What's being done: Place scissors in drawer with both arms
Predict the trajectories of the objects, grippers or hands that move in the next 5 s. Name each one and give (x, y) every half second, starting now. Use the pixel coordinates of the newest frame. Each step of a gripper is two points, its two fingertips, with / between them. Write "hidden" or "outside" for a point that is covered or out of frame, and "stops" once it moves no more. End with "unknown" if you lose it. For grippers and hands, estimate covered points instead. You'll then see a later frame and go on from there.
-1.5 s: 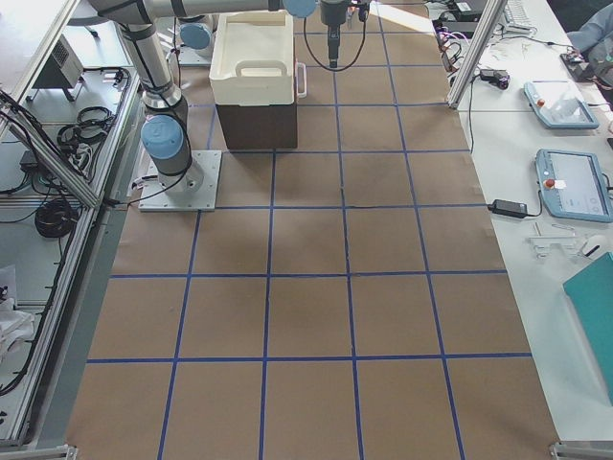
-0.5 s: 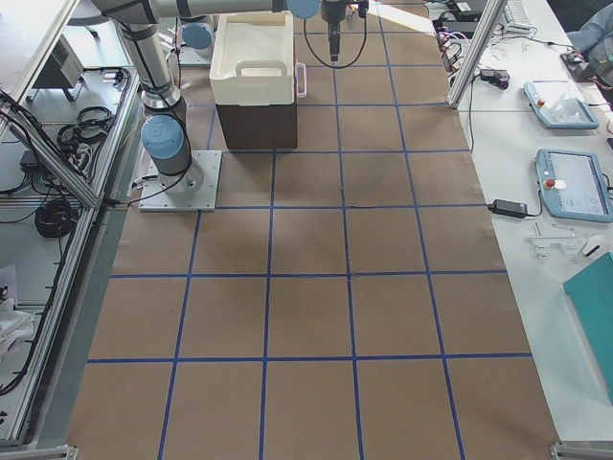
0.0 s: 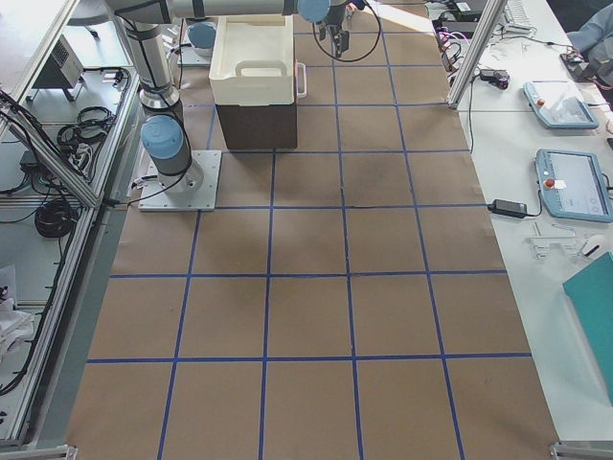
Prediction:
wooden drawer with white handle: (278, 85) (278, 85) (278, 85) (278, 85) (278, 85) (278, 85) (278, 85) (278, 85) (282, 85) (286, 85) (294, 85)
right gripper: (338, 57)/(337, 51) (327, 63)/(327, 56) (316, 68)/(316, 61) (311, 72)/(311, 65) (307, 75)/(307, 68) (303, 78)/(303, 71) (303, 80)/(303, 75) (303, 82)/(303, 78) (307, 82)/(307, 79) (311, 82)/(311, 79) (318, 83)/(318, 79)

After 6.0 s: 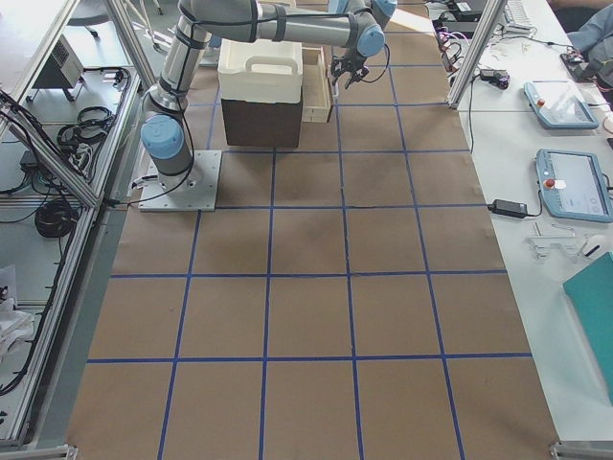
right gripper: (333, 84)/(333, 80) (339, 85)/(339, 81) (345, 85)/(345, 81) (347, 85)/(347, 81) (349, 82)/(348, 77) (350, 76)/(349, 71) (351, 71)/(350, 65) (344, 73)/(342, 65) (340, 72)/(339, 65) (337, 71)/(337, 63) (336, 69)/(336, 61)

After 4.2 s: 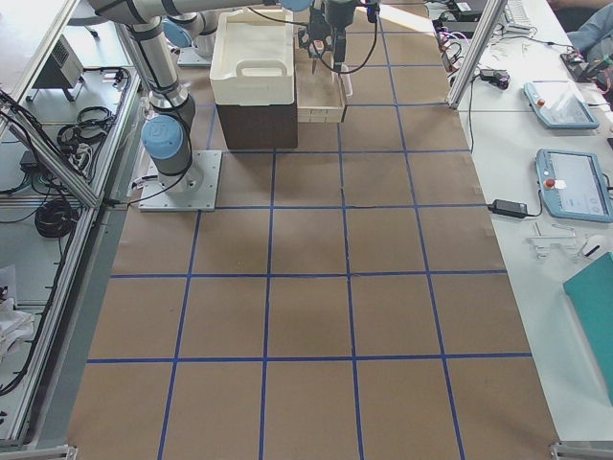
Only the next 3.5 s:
orange-handled scissors: (315, 55) (314, 62) (313, 69) (312, 75) stops

